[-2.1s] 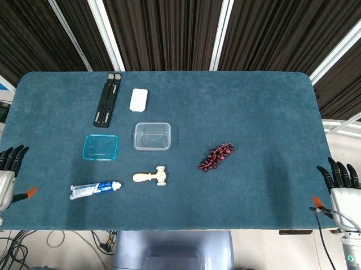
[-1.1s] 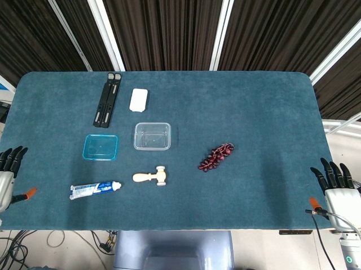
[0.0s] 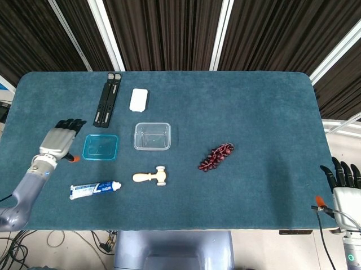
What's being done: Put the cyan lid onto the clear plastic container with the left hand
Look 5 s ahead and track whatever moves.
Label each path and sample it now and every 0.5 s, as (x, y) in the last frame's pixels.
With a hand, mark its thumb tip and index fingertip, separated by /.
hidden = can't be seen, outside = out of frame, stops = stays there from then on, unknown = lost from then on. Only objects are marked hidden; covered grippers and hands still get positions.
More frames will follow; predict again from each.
cyan lid: (100, 147) (100, 147) (100, 147) (100, 147) (100, 147) (100, 147) (98, 147) (96, 144) (98, 139) (117, 128) (136, 130)
left robot hand: (80, 158)/(86, 121) (92, 162)/(103, 129) (97, 163)/(107, 131) (99, 163)/(110, 131) (100, 163)/(111, 132) (100, 163)/(110, 131) (98, 162)/(108, 131) (95, 160)/(106, 128) (97, 155)/(106, 123) (116, 145)/(126, 111) (136, 147)/(147, 112)
right robot hand: (317, 196)/(320, 166) (319, 195)/(325, 165) (320, 195)/(326, 165) (320, 195)/(327, 165) stops

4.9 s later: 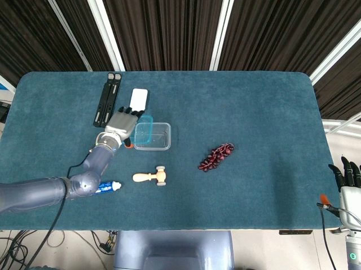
cyan lid: (133, 129) (146, 134) (149, 133) (152, 135) stops
left robot hand: (133, 146)/(144, 111) (145, 151)/(155, 117) (148, 150)/(160, 116) (150, 151)/(162, 118) (150, 152)/(162, 118) (150, 152)/(161, 118) (151, 152)/(162, 119) stops

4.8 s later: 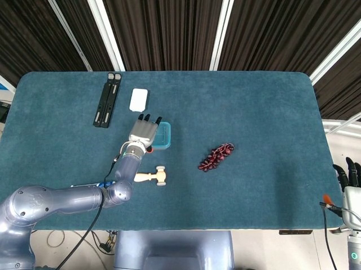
left robot hand: (152, 151)/(161, 117) (153, 151)/(163, 118) (154, 146)/(164, 118) (151, 131)/(157, 118) (144, 127)/(148, 117) (140, 127)/(144, 117) (143, 128)/(146, 119) (144, 129)/(147, 119) (144, 129)/(148, 120) (147, 132)/(150, 122) (146, 137)/(150, 128)

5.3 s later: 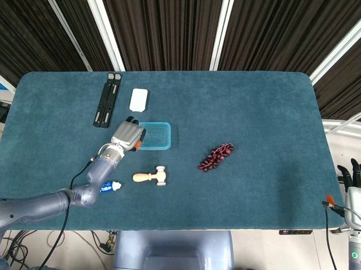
left robot hand: (140, 141)/(144, 132) (143, 144)/(148, 135) (144, 145)/(149, 136) (145, 144)/(149, 135) (161, 140)/(166, 130) (167, 145)/(172, 136) (166, 146)/(172, 137) stops

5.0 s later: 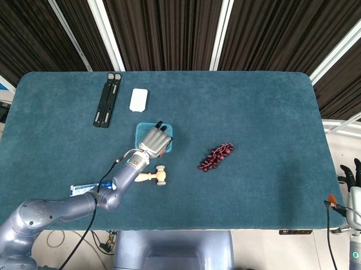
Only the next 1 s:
left robot hand: (166, 148)/(171, 140) (163, 137)/(169, 128) (108, 132)/(112, 113)

